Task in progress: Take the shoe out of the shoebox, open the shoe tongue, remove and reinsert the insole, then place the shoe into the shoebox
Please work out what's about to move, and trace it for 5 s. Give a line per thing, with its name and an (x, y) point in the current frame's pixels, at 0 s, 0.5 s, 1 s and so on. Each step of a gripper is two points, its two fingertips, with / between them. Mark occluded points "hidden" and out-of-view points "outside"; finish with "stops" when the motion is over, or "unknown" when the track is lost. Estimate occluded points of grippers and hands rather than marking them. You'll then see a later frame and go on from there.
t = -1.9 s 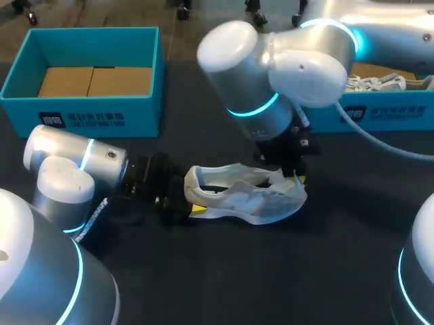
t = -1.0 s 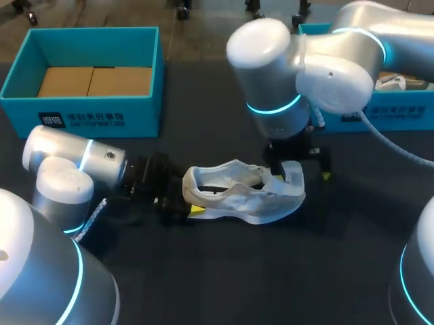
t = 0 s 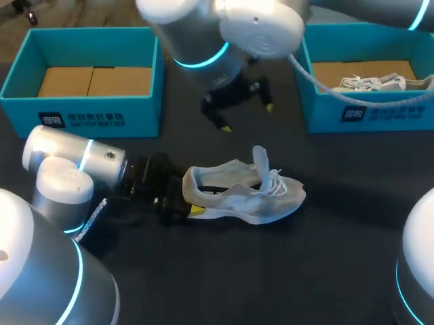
robot's right gripper: (231, 127)/(265, 110) (198, 128)/(224, 100) (205, 139)/(210, 123) (213, 150)/(213, 149) (214, 149)/(214, 149) (223, 175)/(223, 175) (232, 187)/(232, 187) (235, 189)/(235, 189) (236, 193)/(235, 183) (231, 200)/(230, 191) (230, 199)/(230, 199)

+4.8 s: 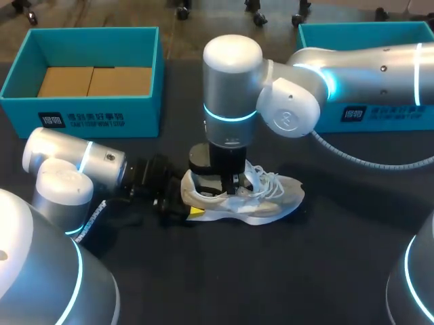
black insole with white logo: (242, 198) (243, 195) (242, 190) (242, 189) (242, 190) (241, 190) (240, 189) (237, 185) (231, 183) (225, 182) (223, 182)
robot's right gripper: (228, 199)/(228, 198) (232, 194)/(232, 193) (234, 176)/(234, 175) (234, 175)/(234, 175) (235, 178)/(235, 178) (233, 177)/(233, 177) (232, 175)/(232, 175) (234, 168)/(234, 168) (225, 171)/(225, 171) (217, 171)/(214, 167) (224, 172)/(211, 155)

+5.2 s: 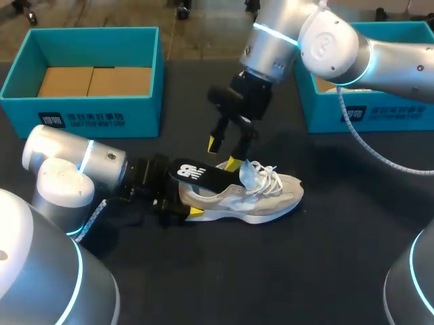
black insole with white logo: (223, 182) (223, 182) (223, 182) (223, 182) (223, 182) (223, 182) (223, 182) (222, 178) (219, 165) (211, 156) (196, 118)
robot's right gripper: (228, 171)/(213, 154) (223, 174)/(210, 161) (225, 175)/(212, 168) (223, 180)/(210, 175) (221, 186)/(210, 183) (215, 184)/(210, 183) (211, 185)/(208, 184) (208, 178)/(207, 178) (205, 160)/(204, 159) (199, 151)/(199, 150) (181, 110)/(181, 109)

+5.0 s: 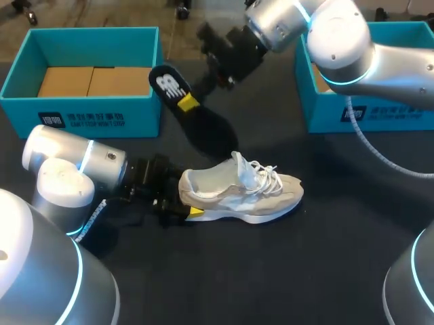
black insole with white logo: (195, 115) (192, 80) (198, 71) (215, 65) (231, 59) (242, 59) (249, 64) (261, 87) (264, 109) (263, 120) (264, 122)
robot's left gripper: (205, 187)/(203, 212) (205, 187)/(203, 212) (205, 187)/(203, 212) (205, 187)/(203, 212) (205, 187)/(203, 212) (205, 187)/(203, 212) (205, 187)/(203, 212) (205, 187)/(203, 212) (205, 187)/(203, 212) (202, 185)/(199, 213) (192, 182)/(190, 210)
robot's right gripper: (181, 107)/(180, 106) (178, 66)/(179, 65) (180, 62)/(180, 61) (186, 34)/(186, 33) (222, 35)/(221, 34) (230, 35)/(230, 35) (232, 35)/(232, 35) (246, 57)/(246, 57) (248, 83)/(248, 83) (250, 91)/(250, 91) (251, 92)/(251, 92)

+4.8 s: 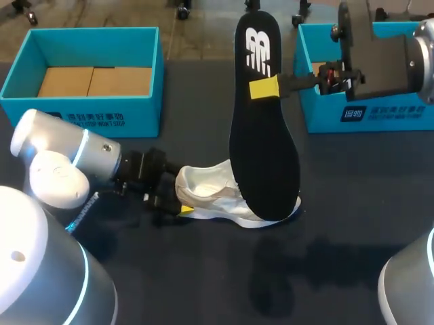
robot's left gripper: (194, 182)/(192, 210) (188, 176)/(187, 207) (185, 169)/(182, 200) (185, 169)/(182, 200) (184, 172)/(181, 203) (182, 167)/(174, 199) (178, 159)/(172, 191) (177, 158)/(172, 190) (188, 145)/(183, 178) (203, 141)/(198, 175) (218, 150)/(214, 180)

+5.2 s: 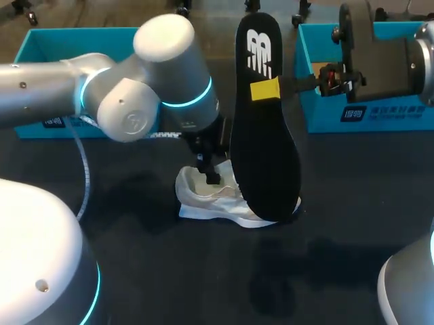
white and beige sneaker: (237, 196) (237, 196) (232, 189) (227, 182) (224, 179) (221, 178) (219, 177) (218, 176) (224, 189) (227, 198) (227, 199)
black insole with white logo: (264, 123) (264, 123) (264, 123) (264, 123) (264, 123) (264, 123) (264, 123) (264, 123) (264, 123) (264, 123) (270, 112)
robot's left gripper: (222, 158)/(218, 184) (227, 171)/(226, 182) (228, 180)/(228, 182) (222, 167)/(222, 168) (221, 162)/(220, 163) (220, 162)/(219, 163) (220, 165)/(219, 165) (227, 164)/(225, 163) (237, 181)/(236, 181) (237, 190)/(236, 190) (255, 181)/(233, 176)

